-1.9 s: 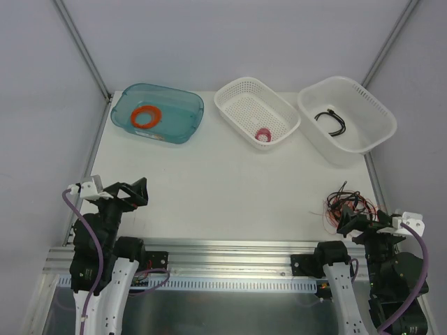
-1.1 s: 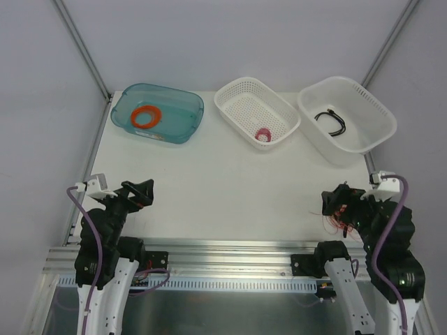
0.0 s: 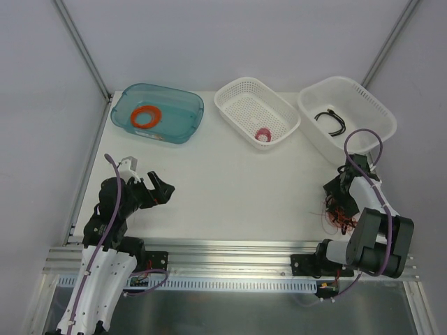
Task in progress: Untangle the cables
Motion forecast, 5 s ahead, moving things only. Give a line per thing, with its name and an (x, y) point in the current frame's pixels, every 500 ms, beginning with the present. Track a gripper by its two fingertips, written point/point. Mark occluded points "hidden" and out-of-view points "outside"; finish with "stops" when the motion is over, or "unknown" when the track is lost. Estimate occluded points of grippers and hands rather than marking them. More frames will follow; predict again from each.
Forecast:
thin pink wire: (344, 214) (317, 212) (270, 208) (245, 206) (245, 206) (245, 206) (252, 204) (258, 199) (269, 187) (277, 185) (278, 190)
thick black USB cable: (345, 207) (316, 203) (267, 202) (241, 202) (240, 201) (241, 201) (246, 197) (252, 192) (255, 190) (259, 192) (260, 193)
thin black cable: (343, 203) (311, 201) (261, 202) (233, 203) (233, 202) (234, 202) (241, 200) (244, 197) (246, 195) (250, 195) (250, 195)
thin orange wire: (345, 214) (315, 209) (267, 205) (242, 204) (242, 204) (242, 204) (248, 202) (255, 199) (258, 198) (260, 199) (259, 201)
robot's left gripper: (152, 190)/(173, 186) (152, 190)/(173, 186) (155, 190)/(175, 187) (162, 193)/(181, 189) (182, 205)/(202, 200) (204, 198)/(226, 193) (211, 204)/(233, 200) (214, 200)/(232, 196) (211, 198)/(227, 194) (205, 194)/(228, 192) (235, 179)/(258, 180)
robot's right gripper: (329, 196)/(344, 213) (315, 200)/(319, 202) (244, 200)/(248, 199) (225, 213)/(244, 199) (253, 191)/(273, 188) (248, 190)/(258, 191) (255, 190)/(255, 190) (267, 163)/(267, 163) (309, 134)/(309, 134) (359, 115)/(359, 115) (317, 144)/(317, 144)

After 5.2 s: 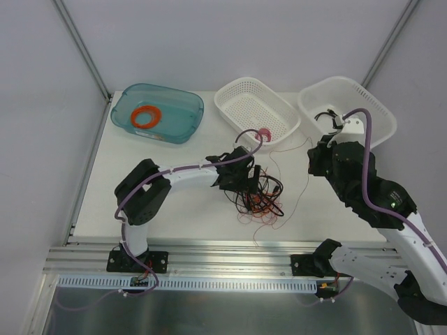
thin pink wire: (277, 193) (273, 190) (266, 182) (263, 182) (265, 187) (270, 189) (282, 191) (282, 191) (282, 191) (286, 190) (292, 187)
thick black USB cable: (259, 193) (245, 190) (202, 185) (181, 183) (183, 185) (188, 188) stops
thin black cable: (249, 195) (236, 191) (193, 191) (172, 191) (174, 193) (178, 196) stops
thin orange wire: (258, 202) (246, 199) (205, 192) (185, 189) (187, 191) (190, 194) (193, 197) stops
robot's left gripper: (235, 190)/(257, 193) (228, 187)/(229, 187) (172, 186)/(173, 186) (162, 187)/(163, 187) (166, 188)/(167, 187) (171, 190)/(172, 190) (173, 193)/(174, 193) stops
robot's right gripper: (311, 150)/(311, 150) (322, 152)/(322, 152) (362, 153)/(362, 153) (394, 146)/(394, 146) (316, 156)/(316, 156) (252, 193)/(268, 189) (220, 192)/(235, 192) (213, 199)/(226, 202) (219, 203)/(219, 203) (247, 178)/(247, 178) (277, 171)/(278, 171)

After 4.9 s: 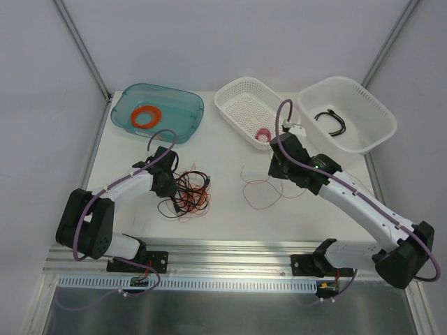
thin pink wire: (292, 186) (293, 188) (293, 188) (293, 188) (290, 188) (278, 168) (260, 120) (257, 116) stops
robot's left gripper: (172, 194)/(173, 194) (171, 189)/(178, 186) (161, 178)/(184, 177) (151, 178)/(176, 181) (145, 176)/(171, 178) (145, 176)/(171, 178) (146, 176)/(171, 178) (146, 177)/(172, 178) (146, 177)/(172, 179) (147, 177)/(172, 179) (152, 180)/(177, 181)
robot's right gripper: (272, 168)/(272, 168) (282, 194)/(288, 194) (268, 194)/(290, 191) (268, 198)/(287, 195) (276, 196)/(277, 195) (272, 173)/(272, 173) (280, 93)/(280, 93) (267, 41)/(267, 41) (264, 60)/(264, 60) (253, 110)/(265, 109) (255, 112)/(276, 110)

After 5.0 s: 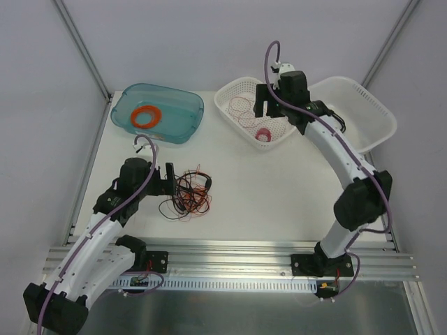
thick black USB cable: (191, 191) (191, 191) (192, 191) (197, 191) (214, 189) (221, 195) (234, 187) (248, 183) (229, 196) stops
thin black cable: (181, 199) (181, 199) (182, 198) (186, 196) (205, 190) (213, 192) (222, 194) (232, 194) (218, 203) stops
thin orange wire: (193, 198) (193, 198) (195, 197) (199, 196) (214, 196) (221, 200) (233, 198) (245, 198) (231, 202) stops
robot's left gripper: (151, 179)/(176, 181) (163, 191)/(185, 184) (170, 187)/(189, 179) (184, 181)/(186, 180) (213, 173)/(214, 173) (218, 180)/(219, 180) (203, 188)/(203, 188) (211, 188)/(212, 188) (190, 196)/(191, 196) (182, 192)/(204, 192) (193, 201)/(212, 201)
robot's right gripper: (255, 110)/(276, 108) (247, 182)/(268, 176) (237, 194)/(258, 188) (231, 196)/(252, 191) (236, 191)/(257, 190) (242, 198)/(252, 198) (261, 184)/(262, 184) (281, 176)/(282, 176) (270, 203)/(284, 202) (256, 183)/(270, 183) (246, 183)/(248, 183)

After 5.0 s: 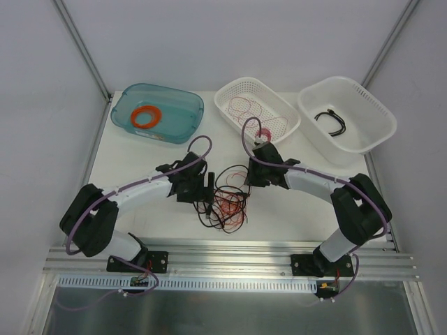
thick black USB cable: (226, 199) (229, 179) (259, 159) (273, 160) (255, 184) (241, 197) (241, 197) (245, 190) (255, 170) (274, 159) (271, 183)
thin black cable: (218, 205) (217, 202) (217, 200) (209, 200) (204, 201) (204, 202) (204, 202) (205, 201) (207, 200) (202, 198) (196, 198)
thin orange wire: (229, 203) (228, 200) (226, 202) (218, 204) (212, 204) (212, 204) (212, 204) (212, 204) (214, 204) (211, 203) (204, 204)
robot's left gripper: (193, 201)/(213, 201) (198, 200)/(209, 200) (197, 197)/(208, 196) (187, 195)/(200, 193) (175, 192)/(195, 190) (178, 196)/(200, 193) (183, 208)/(205, 203) (185, 208)/(206, 203) (188, 204)/(207, 200) (182, 200)/(200, 193) (166, 200)/(186, 194)
robot's right gripper: (245, 183)/(249, 183) (256, 153)/(256, 153) (310, 117)/(310, 117) (371, 120)/(372, 120) (321, 178)/(325, 178) (285, 185)/(302, 185) (224, 196)/(238, 190) (229, 190)/(230, 189) (270, 153)/(271, 153) (326, 140)/(327, 140) (333, 161)/(333, 161)

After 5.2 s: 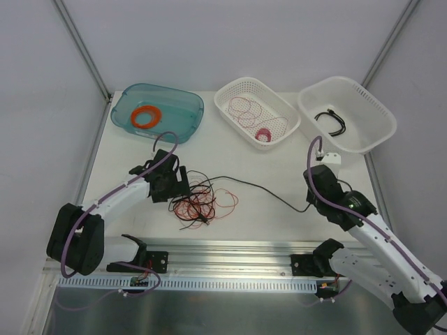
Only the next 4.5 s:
thick black USB cable: (269, 195) (269, 200) (270, 200) (268, 202) (265, 203) (260, 200) (259, 202) (255, 202) (251, 199) (261, 189)
thin black cable: (193, 199) (195, 200) (195, 200) (195, 200) (199, 194) (216, 179) (224, 185) (226, 185) (229, 179) (227, 179)
thin orange wire: (201, 204) (202, 204) (202, 204) (202, 204) (205, 198) (218, 184) (227, 189) (230, 190) (233, 188) (229, 186)
robot's left gripper: (167, 199)/(189, 194) (174, 199)/(196, 194) (174, 207)/(196, 201) (174, 209)/(196, 204) (174, 211)/(196, 205) (175, 207)/(196, 201) (181, 185)/(201, 183) (202, 182)/(221, 187) (216, 186)/(232, 191) (214, 193)/(215, 193)
robot's right gripper: (314, 189)/(317, 189) (277, 182)/(295, 178) (230, 185)/(240, 173) (220, 181)/(226, 172) (226, 168)/(226, 168) (242, 152)/(242, 152) (242, 151)/(242, 151) (240, 151)/(240, 151) (239, 143)/(240, 143) (265, 131)/(266, 131)

